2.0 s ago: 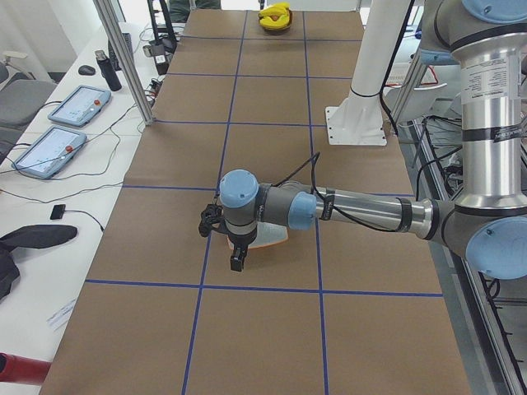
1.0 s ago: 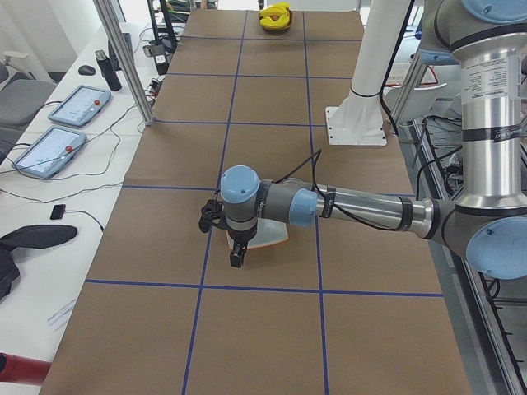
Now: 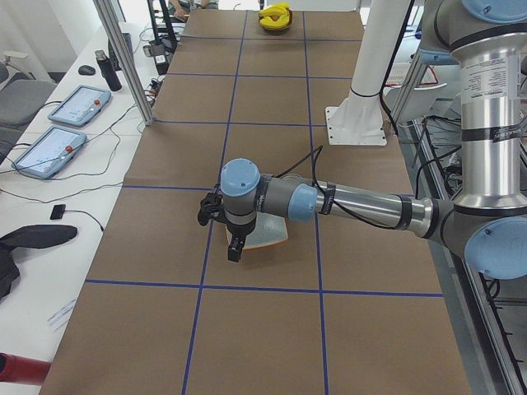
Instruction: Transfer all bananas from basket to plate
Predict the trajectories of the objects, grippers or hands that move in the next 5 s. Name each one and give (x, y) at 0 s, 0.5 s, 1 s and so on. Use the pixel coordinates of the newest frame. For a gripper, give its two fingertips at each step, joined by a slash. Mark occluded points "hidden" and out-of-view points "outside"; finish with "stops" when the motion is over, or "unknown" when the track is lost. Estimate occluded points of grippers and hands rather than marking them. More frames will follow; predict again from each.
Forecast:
robot's left gripper: (237, 257)/(246, 231) (236, 256)/(246, 229) (237, 256)/(247, 230) (238, 257)/(247, 230) (238, 256)/(247, 230) (238, 256)/(248, 230) (239, 256)/(248, 230) (239, 256)/(248, 230) (243, 251)/(252, 224) stops
robot's right gripper: (262, 9)/(260, 3) (263, 9)/(261, 3) (263, 8)/(262, 1) (266, 13)/(267, 4) (270, 20)/(270, 10) (270, 25)/(271, 16) (272, 26)/(273, 18) (275, 27)/(276, 19) (278, 28)/(278, 20) stops

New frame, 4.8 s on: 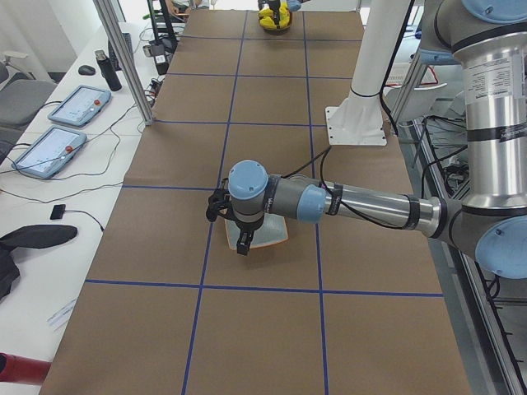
yellow banana: (273, 11) (273, 12) (272, 14) (270, 16) (261, 21) (250, 28) (252, 45) (255, 62) (258, 72) stops
robot's left gripper: (246, 248)/(254, 222) (245, 247)/(254, 221) (245, 247)/(254, 220) (245, 247)/(254, 220) (240, 239)/(248, 212) (226, 205)/(231, 178) (209, 169)/(213, 142) (208, 142)/(212, 117) (210, 121)/(216, 98) (216, 112)/(221, 90) (232, 95)/(230, 72)
robot's right gripper: (279, 28)/(280, 21) (279, 28)/(279, 23) (276, 27)/(276, 23) (275, 25)/(274, 21) (266, 22)/(265, 18) (254, 29)/(254, 26) (251, 50)/(251, 47) (260, 67)/(260, 64) (263, 75)/(263, 74) stops

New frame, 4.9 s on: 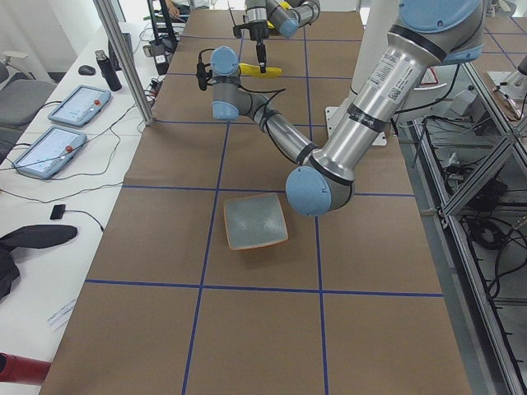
yellow banana: (259, 72) (263, 69) (267, 67) (272, 65) (274, 64) (274, 63) (274, 62) (274, 61) (273, 60) (273, 64) (273, 68)
robot's left gripper: (229, 98)/(228, 75) (243, 87)/(239, 64) (254, 82)/(252, 59) (262, 79)/(259, 56) (265, 75)/(260, 54) (266, 73)/(262, 54) (268, 71)/(264, 53) (268, 69)/(265, 54) (269, 67)/(267, 56) (270, 67)/(268, 56) (270, 76)/(268, 66)
robot's right gripper: (263, 73)/(263, 73) (264, 70)/(265, 71) (274, 66)/(274, 69) (279, 64)/(278, 67) (279, 63)/(278, 66) (279, 63)/(278, 66) (279, 62)/(278, 65) (279, 61)/(278, 65) (279, 61)/(278, 64) (279, 56)/(276, 63) (274, 50)/(271, 57)

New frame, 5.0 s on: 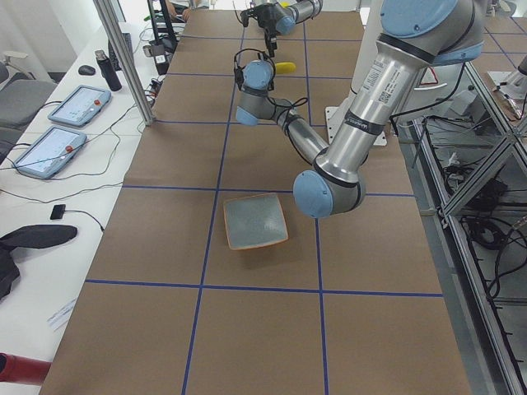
yellow banana: (273, 68) (258, 111) (257, 145) (257, 178) (256, 199) (251, 204) (253, 210) (255, 214) (256, 217) stops
robot's left gripper: (270, 78)/(267, 68) (257, 112)/(255, 101) (244, 160)/(241, 149) (247, 189)/(244, 178) (253, 206)/(249, 195) (247, 212)/(243, 201) (246, 215)/(244, 205) (252, 218)/(249, 208) (253, 222)/(248, 202) (250, 222)/(245, 199) (235, 217)/(230, 192)
robot's right gripper: (272, 49)/(270, 56) (259, 42)/(260, 48) (250, 37)/(254, 41) (246, 37)/(251, 40) (245, 38)/(250, 41) (243, 39)/(249, 42) (242, 39)/(248, 42) (242, 39)/(248, 42) stops

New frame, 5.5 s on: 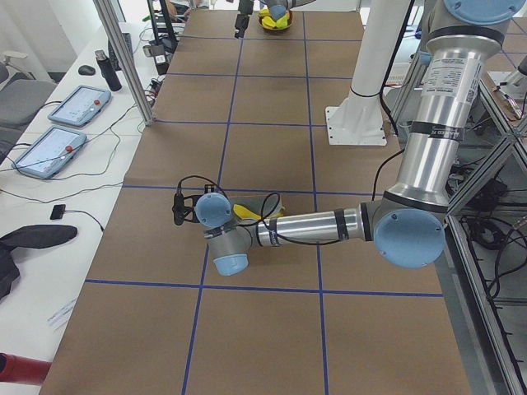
robot's left gripper: (212, 219)/(211, 193) (196, 230)/(200, 204) (187, 246)/(194, 221) (184, 248)/(193, 222) (196, 229)/(203, 203) (204, 227)/(210, 202) (208, 227)/(214, 201) (209, 226)/(216, 201) (214, 226)/(220, 201) stops
robot's right gripper: (236, 39)/(241, 39) (237, 31)/(240, 29) (238, 25)/(240, 20) (242, 21)/(243, 15) (246, 12)/(247, 5) (257, 13)/(258, 6) (264, 10)/outside (264, 10)/(264, 0) (265, 14)/(265, 5) (268, 16)/(267, 6) (269, 16)/(268, 7)

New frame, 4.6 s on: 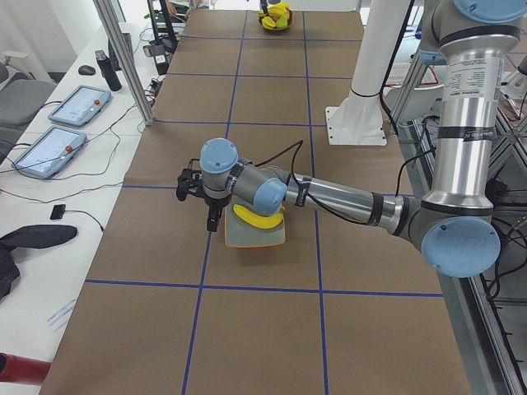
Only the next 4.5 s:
yellow banana: (273, 13) (273, 13) (273, 13) (273, 13) (273, 12) (270, 11) (263, 9) (256, 6) (249, 9) (244, 22)
robot's left gripper: (214, 227)/(220, 201) (214, 226)/(220, 200) (214, 225)/(220, 199) (214, 222)/(220, 196) (215, 220)/(220, 194) (215, 218)/(221, 192) (215, 218)/(221, 192) (215, 217)/(220, 192) (214, 210)/(217, 185) (213, 191)/(212, 166)
robot's right gripper: (269, 16)/(268, 7) (269, 16)/(268, 8) (269, 16)/(268, 10) (269, 16)/(268, 10) (269, 16)/(268, 11) (266, 15)/(265, 11) (260, 8)/(259, 4) (249, 1)/outside (238, 7)/(240, 3) (233, 15)/(236, 13)

